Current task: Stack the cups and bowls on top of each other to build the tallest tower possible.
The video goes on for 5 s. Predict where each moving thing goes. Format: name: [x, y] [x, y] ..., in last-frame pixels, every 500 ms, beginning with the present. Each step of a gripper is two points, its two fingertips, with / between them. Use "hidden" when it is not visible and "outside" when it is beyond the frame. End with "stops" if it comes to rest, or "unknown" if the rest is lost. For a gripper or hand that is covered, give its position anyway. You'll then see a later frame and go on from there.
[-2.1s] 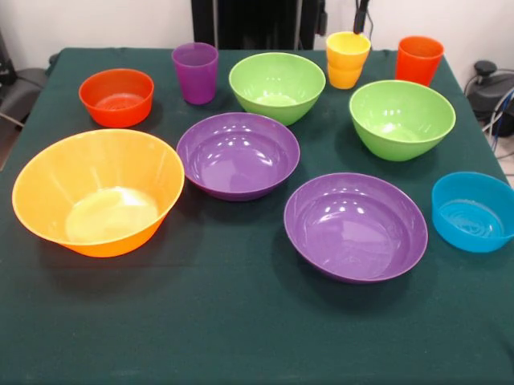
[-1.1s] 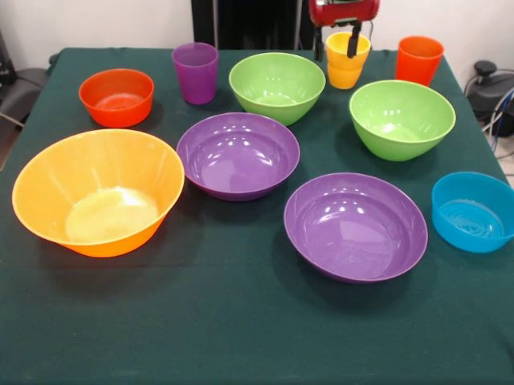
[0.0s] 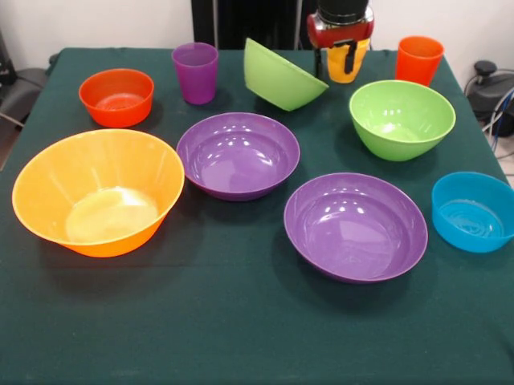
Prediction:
green bowl: [280, 78] [279, 79] [256, 80] [256, 80] [256, 80] [256, 80] [256, 80] [256, 80] [256, 80] [256, 76] [255, 68]
gripper: [348, 72]/[326, 77] [346, 73]/[324, 78] [340, 72]/[316, 76] [341, 70]/[316, 74] [346, 70]/[321, 74] [338, 72]/[313, 75] [323, 75]/[298, 78] [318, 78]/[294, 81] [305, 78]/[282, 80] [302, 80]/[280, 82] [302, 82]/[280, 84]

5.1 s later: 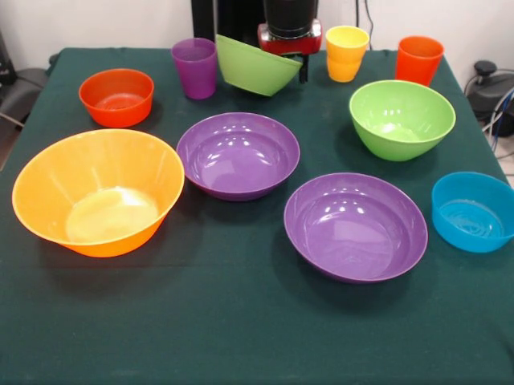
green bowl: [255, 67] [255, 67] [254, 68] [247, 79] stops
purple cup: [195, 67] [195, 67] [194, 67] [176, 68] [156, 60] [167, 55] [176, 51] [182, 49] stops
gripper: [302, 82]/[280, 84] [302, 82]/[280, 84] [302, 82]/[280, 84] [304, 83]/[282, 85] [306, 84]/[283, 86] [305, 89]/[282, 91] [305, 92]/[281, 94] [304, 93]/[281, 95] [304, 94]/[280, 96] [294, 95]/[289, 95] [293, 94]/[288, 94]

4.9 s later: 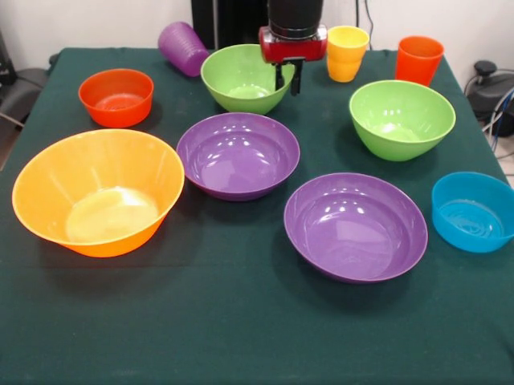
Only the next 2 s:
green bowl: [247, 78] [246, 78] [242, 78] [239, 72] [241, 65]
gripper: [293, 94]/[288, 94] [292, 93]/[287, 94] [288, 89]/[286, 90] [287, 71]/[287, 71] [295, 54]/[295, 54]

